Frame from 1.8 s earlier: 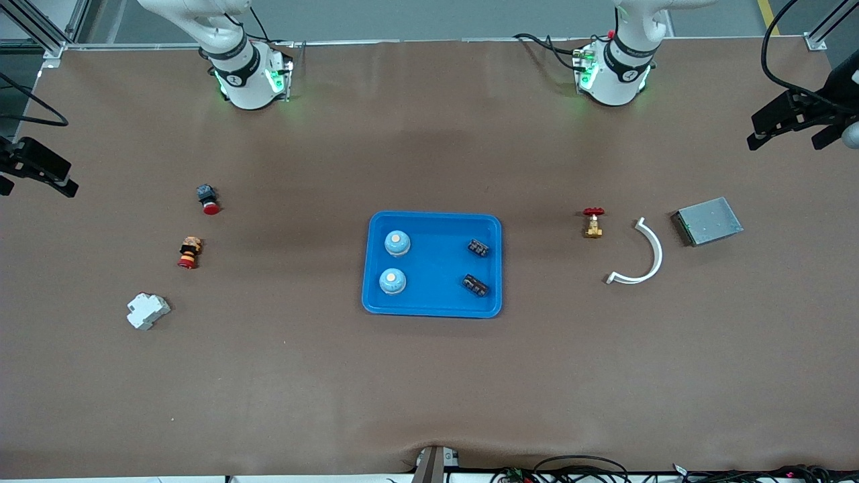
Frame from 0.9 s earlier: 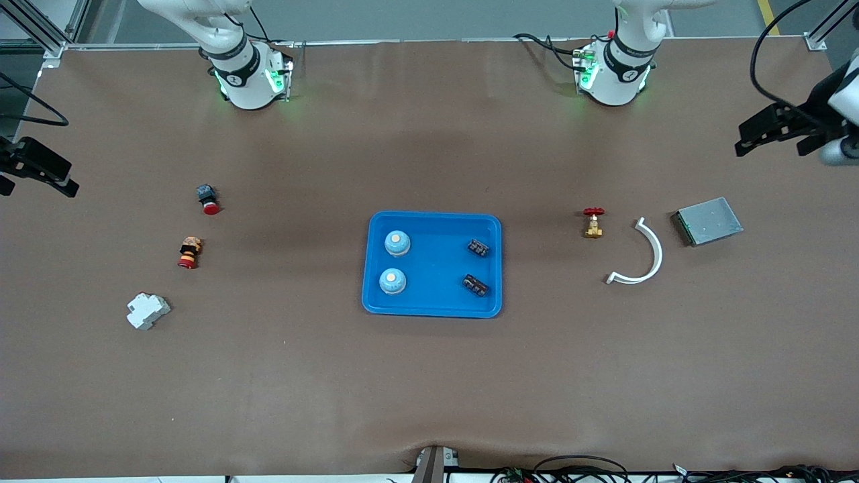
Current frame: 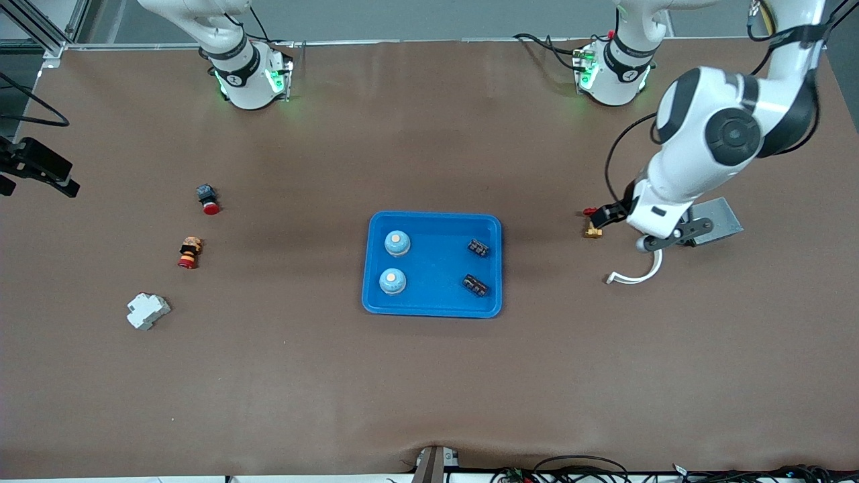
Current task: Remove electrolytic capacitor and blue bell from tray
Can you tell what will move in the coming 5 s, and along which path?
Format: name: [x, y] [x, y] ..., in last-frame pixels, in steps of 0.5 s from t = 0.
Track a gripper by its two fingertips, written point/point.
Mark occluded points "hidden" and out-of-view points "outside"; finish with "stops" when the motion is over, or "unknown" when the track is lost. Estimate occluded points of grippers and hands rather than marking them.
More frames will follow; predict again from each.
robot's left gripper: [600, 223]/[639, 209] [539, 244]/[568, 223] [492, 259]/[510, 240] [474, 262]/[487, 244] [475, 251]/[487, 232] [476, 248]/[488, 230] [479, 247]/[488, 233] [480, 256]/[486, 245] [538, 252]/[547, 240] [618, 249]/[629, 238] [654, 243]/[664, 234]
robot's right gripper: [16, 191]/[75, 192] [27, 193]/[85, 194] [136, 218]/[183, 220] [201, 230]/[243, 235] [289, 245]/[325, 254] [360, 242]/[392, 254] [372, 255]/[404, 270] [387, 243]/[419, 255] [383, 242]/[415, 253] [382, 239]/[414, 250] [390, 241]/[412, 248]

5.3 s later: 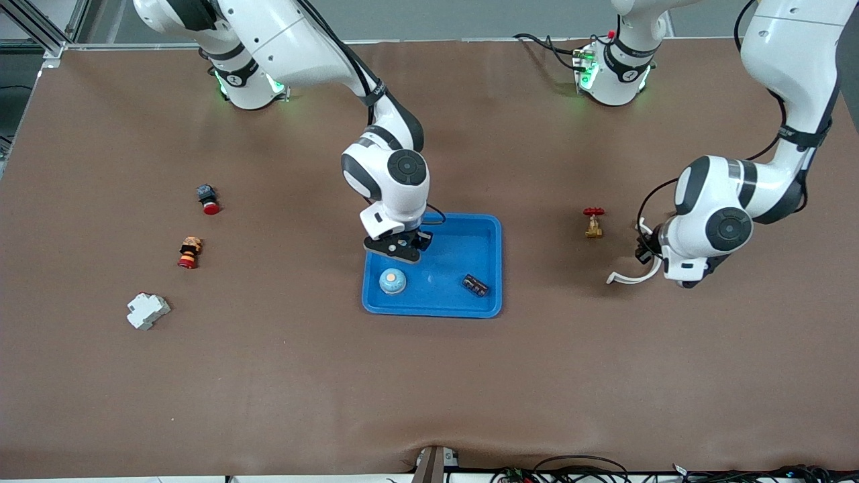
blue bell: hidden hidden [238, 286] [232, 275] [218, 270] stops
robot's left gripper: [645, 242]/[655, 233] [629, 242]/[640, 233] [623, 257]/[649, 233] [586, 268]/[611, 240] [513, 289]/[531, 257] [485, 298]/[496, 274] [469, 288]/[479, 271] [472, 284]/[477, 275] [496, 293]/[504, 283] [586, 291]/[596, 281] [655, 281]/[666, 273]
robot's right gripper: [389, 243]/[412, 250] [327, 260]/[354, 262] [240, 289]/[266, 285] [228, 271]/[252, 265] [208, 268]/[232, 262] [200, 274]/[224, 267] [207, 275]/[231, 268] [193, 278]/[228, 267] [225, 276]/[263, 275] [340, 255]/[375, 265] [365, 272]/[398, 284]

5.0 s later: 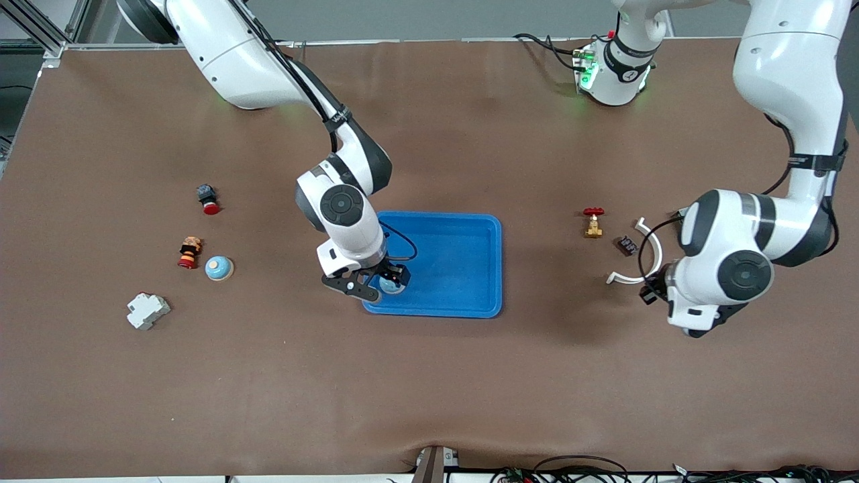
blue bell: [392, 280] [392, 280] [392, 281] [391, 283] [391, 284] [354, 298] [310, 315] [265, 313] [219, 306] [208, 305] [209, 305]
robot's left gripper: [652, 281]/[663, 273] [677, 286]/[688, 280] [667, 286]/[681, 279] [672, 295]/[708, 279] [703, 282]/[746, 266] [714, 258]/[764, 244] [728, 229]/[782, 216] [733, 207]/[789, 195] [741, 183]/[798, 174] [750, 163]/[808, 154] [745, 164]/[803, 155]
robot's right gripper: [364, 272]/[398, 283] [372, 277]/[405, 289] [376, 279]/[409, 290] [380, 282]/[404, 290] [379, 283]/[402, 291] [358, 287]/[383, 294] [299, 313]/[326, 314] [241, 314]/[267, 309] [203, 313]/[228, 306] [190, 312]/[215, 304] [195, 313]/[220, 305]

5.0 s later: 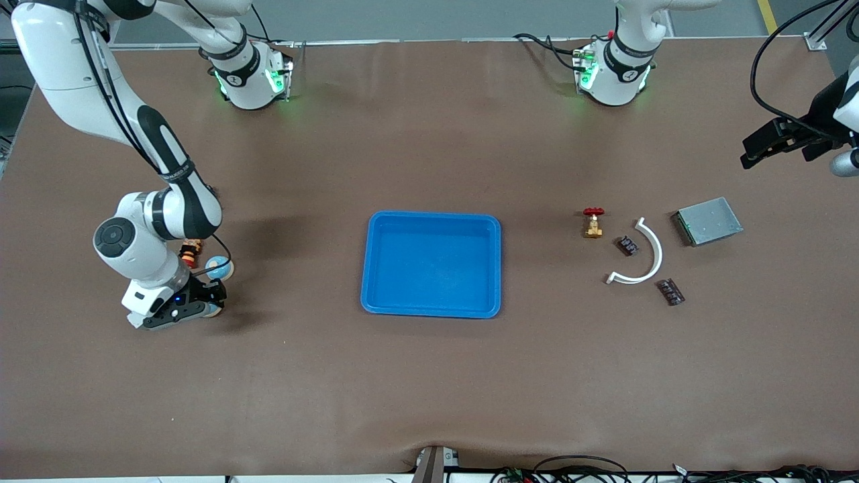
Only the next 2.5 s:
robot's left gripper: [745, 164]/[803, 155] [738, 166]/[796, 158] [738, 168]/[796, 161] [738, 160]/[796, 152] [720, 158]/[778, 152] [724, 159]/[783, 153]
robot's right gripper: [195, 313]/[219, 305] [193, 314]/[222, 305] [185, 315]/[221, 304] [157, 292]/[195, 283] [115, 240]/[158, 232] [87, 202]/[135, 196]

